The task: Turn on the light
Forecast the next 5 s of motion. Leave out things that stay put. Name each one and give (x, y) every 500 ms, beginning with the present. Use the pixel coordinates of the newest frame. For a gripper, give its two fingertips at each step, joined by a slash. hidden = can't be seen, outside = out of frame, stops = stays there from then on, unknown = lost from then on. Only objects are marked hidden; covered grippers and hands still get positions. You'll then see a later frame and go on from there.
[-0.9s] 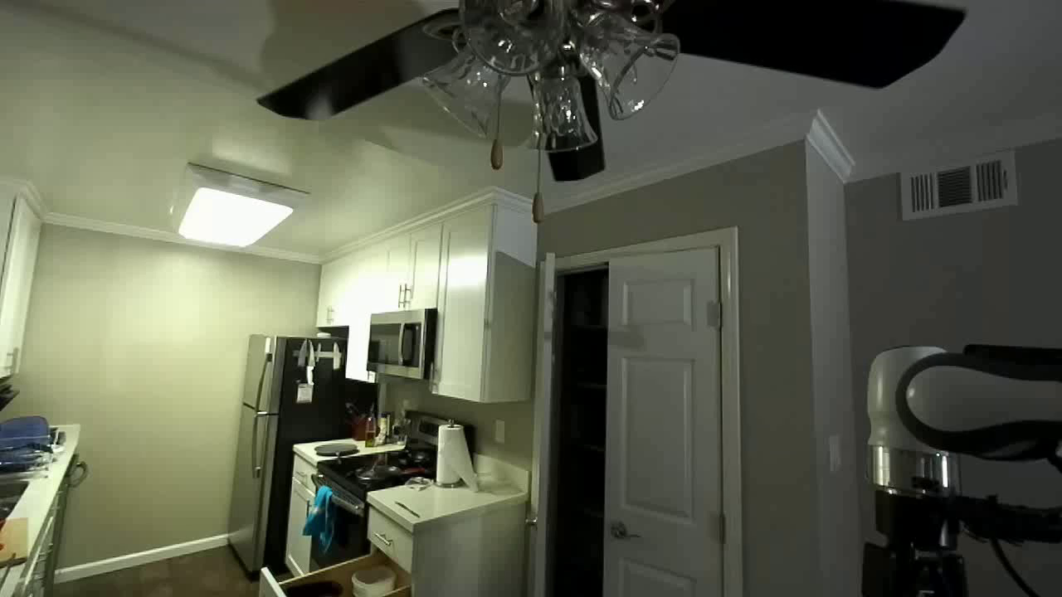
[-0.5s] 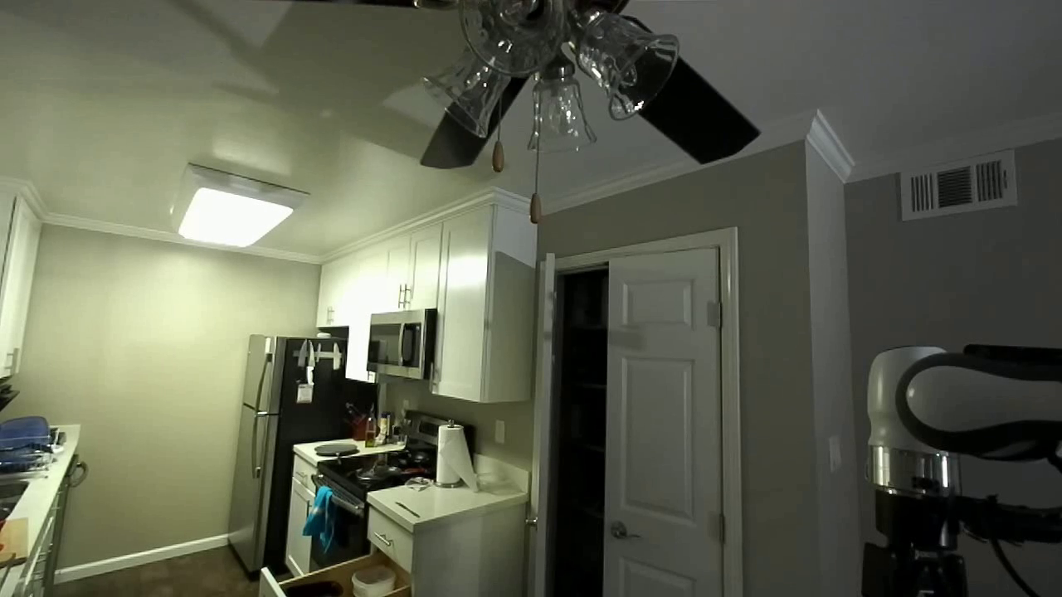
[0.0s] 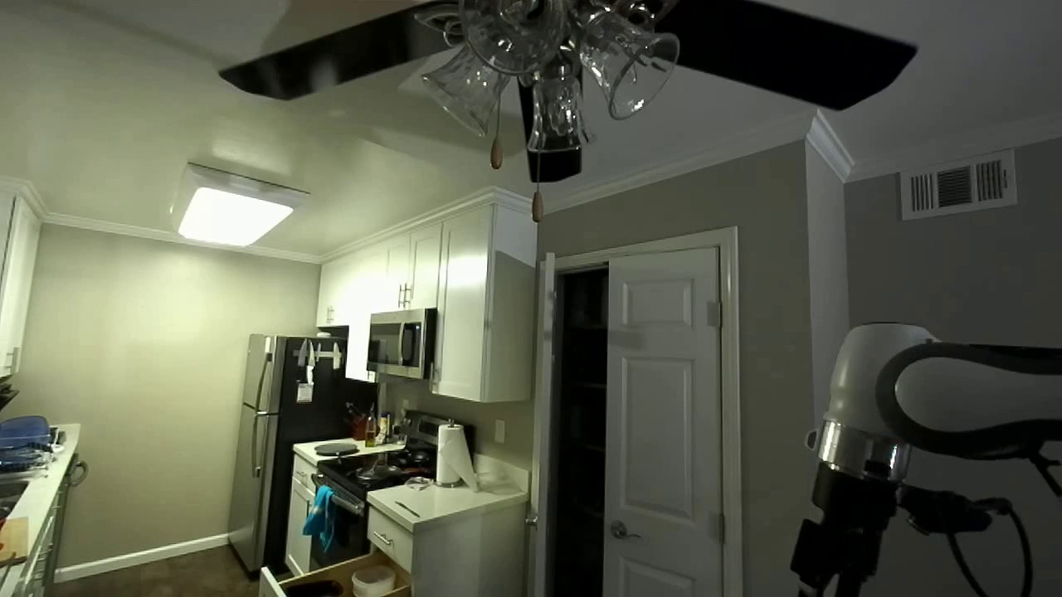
gripper: outside (702, 534)/(672, 549) (582, 408)/(548, 407) (545, 323)/(512, 308) (542, 251)/(510, 229) (554, 221)/(519, 203) (549, 212)/(510, 197) (542, 211)/(518, 204) (535, 208)/(527, 206) (537, 220)/(529, 218) (546, 231)/(533, 228)

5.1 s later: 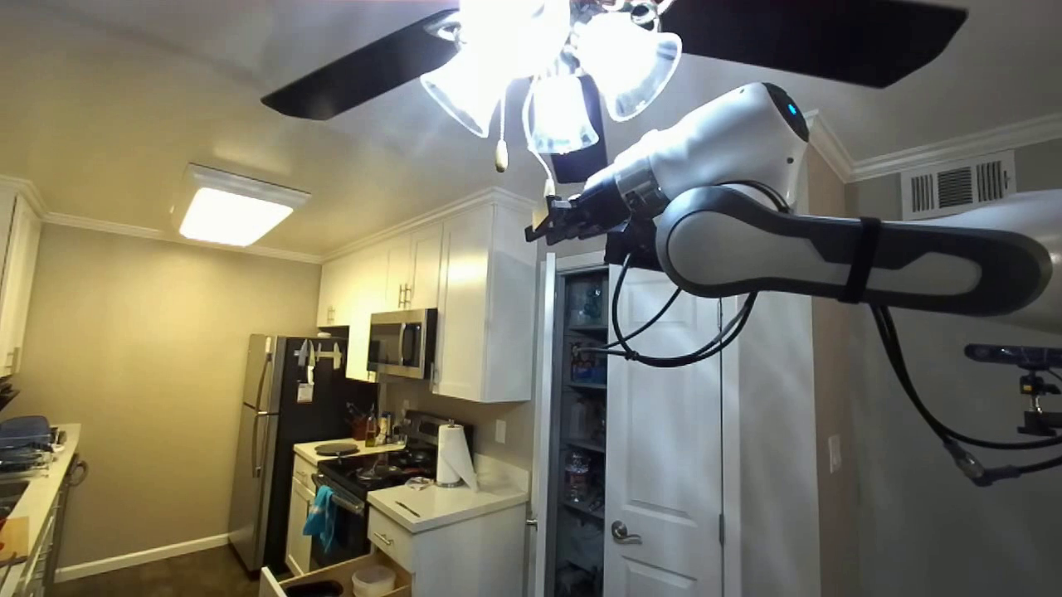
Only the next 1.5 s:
gripper: (547, 240)/(529, 236) (569, 304)/(531, 302) (582, 349)/(542, 352) (583, 351)/(542, 354)

